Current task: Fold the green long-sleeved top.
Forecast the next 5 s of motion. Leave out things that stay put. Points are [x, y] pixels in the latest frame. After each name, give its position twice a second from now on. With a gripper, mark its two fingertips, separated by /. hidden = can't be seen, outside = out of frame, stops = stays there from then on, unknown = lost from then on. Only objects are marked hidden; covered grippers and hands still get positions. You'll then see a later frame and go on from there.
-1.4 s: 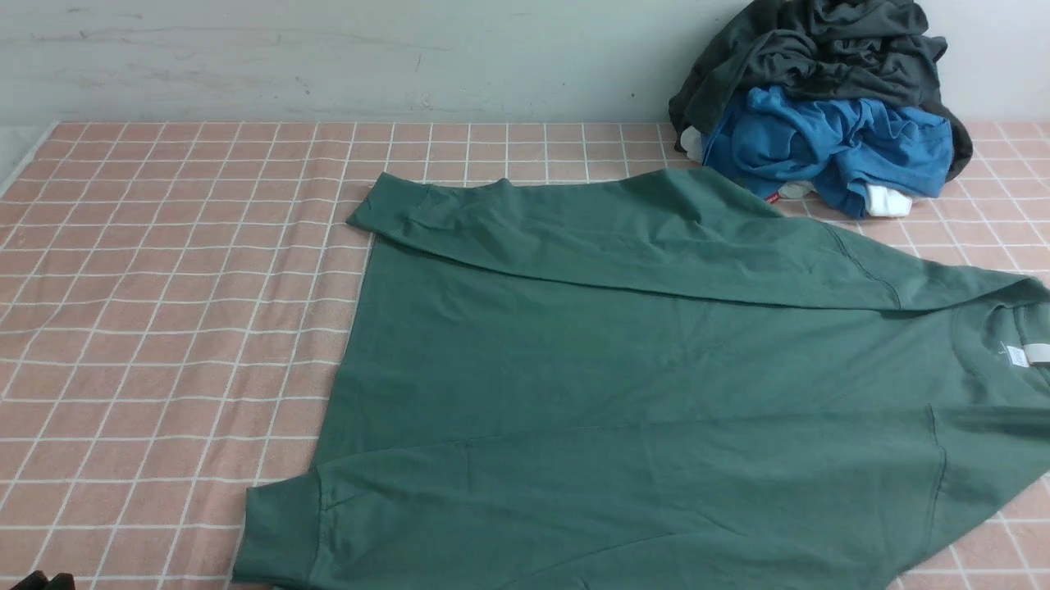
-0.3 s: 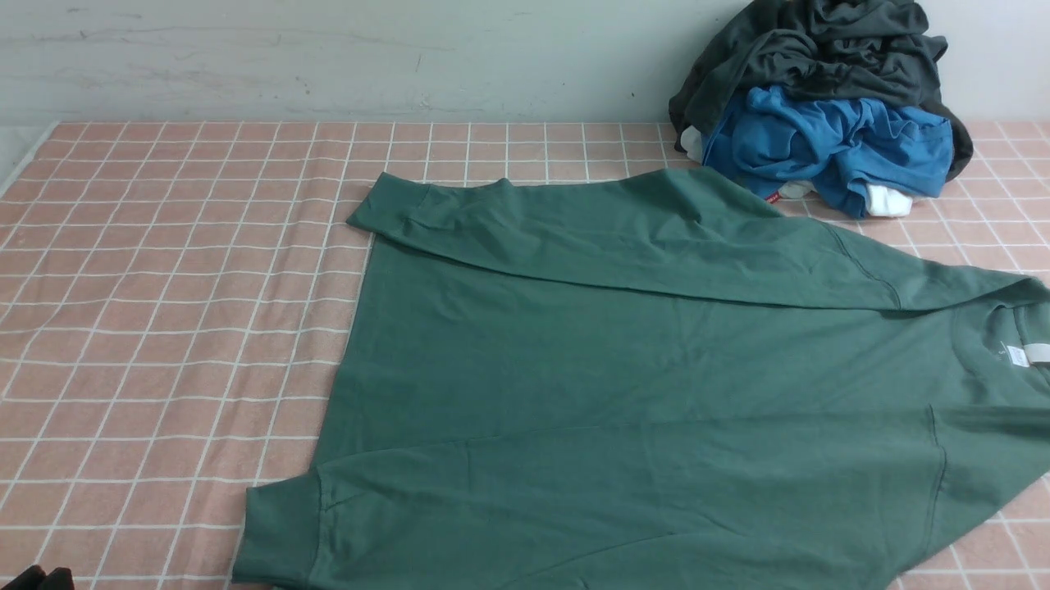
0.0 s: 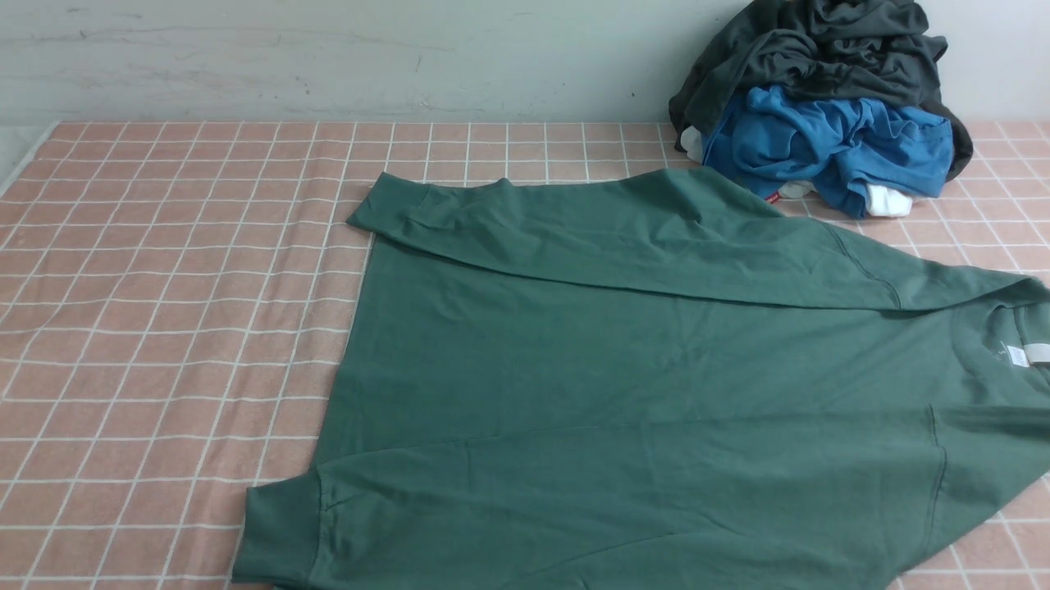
green long-sleeved top: [656, 402] [656, 402] [656, 402] [656, 402] [648, 394] [638, 385] stops
robot's left gripper: outside outside [166, 457]/[175, 458] [236, 519]/[272, 514] [282, 399]/[283, 399] [305, 264]/[309, 264] [328, 207]/[363, 206] [366, 194]/[367, 194] [326, 134]/[329, 135] [336, 196]/[375, 206] [364, 217]/[366, 217]
robot's right gripper: outside outside outside [976, 391]/[977, 391] [981, 359]/[982, 359] [957, 373]/[958, 373] stops

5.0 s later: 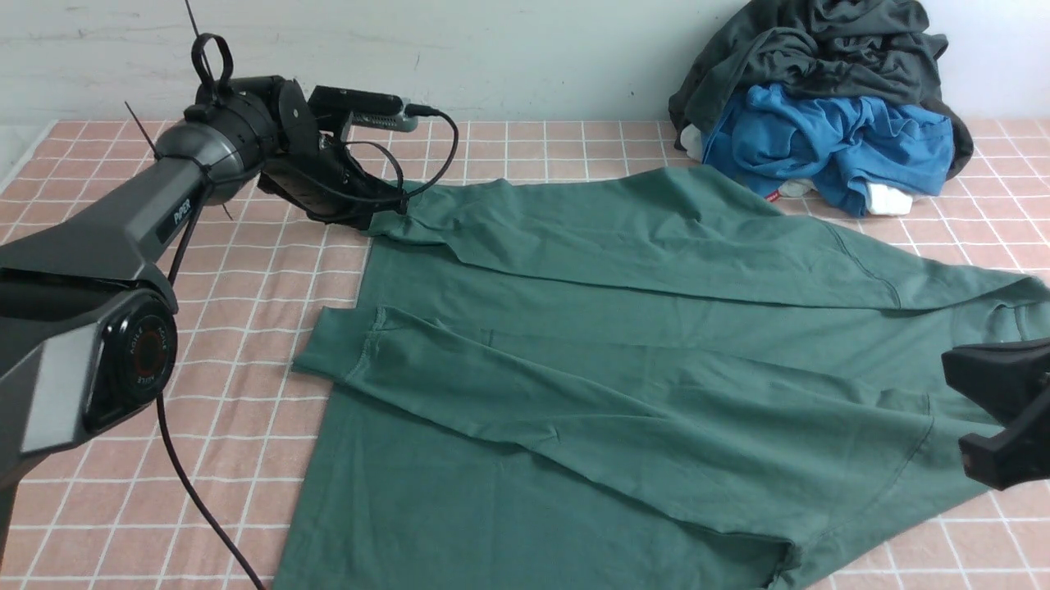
green long-sleeved top: [640, 388] [639, 390] [637, 392] [637, 393] [637, 393] [642, 385] [643, 383] [640, 346] [637, 299] [652, 280] [656, 277]
robot's left gripper: [364, 217]/[366, 217] [306, 185]/[308, 186] [270, 351]/[295, 359] [291, 535]/[316, 588] [335, 571]/outside [316, 548]/[316, 548] [314, 550]/[314, 550] [313, 549]/[313, 549] [286, 261]/[287, 261] [394, 125]/[408, 130] [369, 147]/[406, 158]
robot's right gripper: [956, 368]/[957, 367] [956, 368]/[957, 368] [955, 368]/[955, 368] [932, 384]/[933, 384] [913, 396]/[914, 395] [928, 472]/[935, 462] [986, 550]/[992, 498] [970, 480]/[972, 467] [987, 333]/[988, 332] [906, 237]/[913, 232] [808, 233]/[820, 227]

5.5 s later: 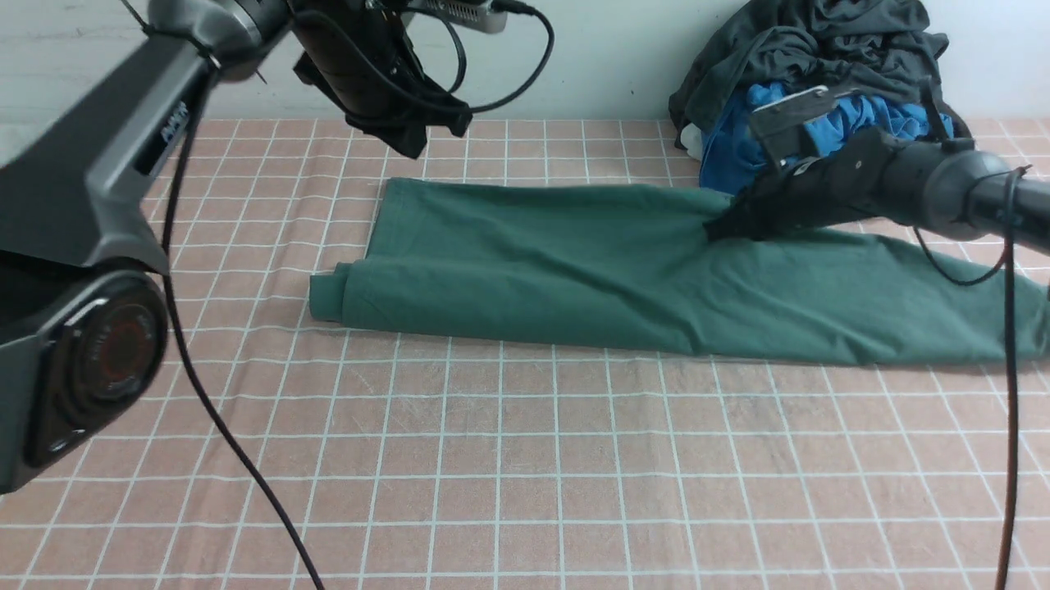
green long-sleeved top: [656, 275] [656, 275] [656, 275] [701, 263] [681, 249] [602, 272] stops
robot's left gripper: [412, 147]/[412, 147] [238, 225]/[238, 225] [182, 464]/[182, 464] [175, 471]/[175, 471] [199, 466]/[199, 466] [198, 470]/[198, 470] [138, 396]/[138, 396] [138, 394]/[138, 394] [141, 379]/[141, 379] stops
robot's right gripper: [734, 219]/[735, 219] [954, 216]/[999, 214] [1024, 301]/outside outside [744, 96]/[749, 95] [443, 191]/[473, 189] [474, 287]/[484, 285] [444, 213]/[444, 213] outside [830, 421]/[831, 421] [881, 575]/[881, 575]

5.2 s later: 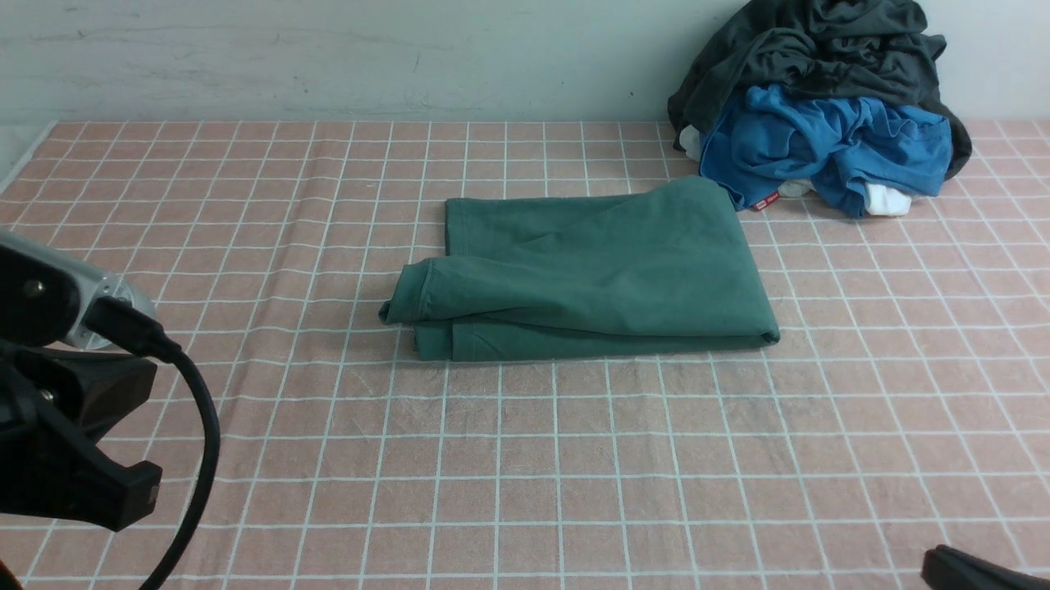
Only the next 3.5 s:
robot's left gripper: [141, 377]/[141, 377] [142, 377]/[142, 377] [142, 380]/[142, 380] [61, 568]/[61, 568] outside stops
robot's right gripper: [937, 565]/[937, 565] outside stops

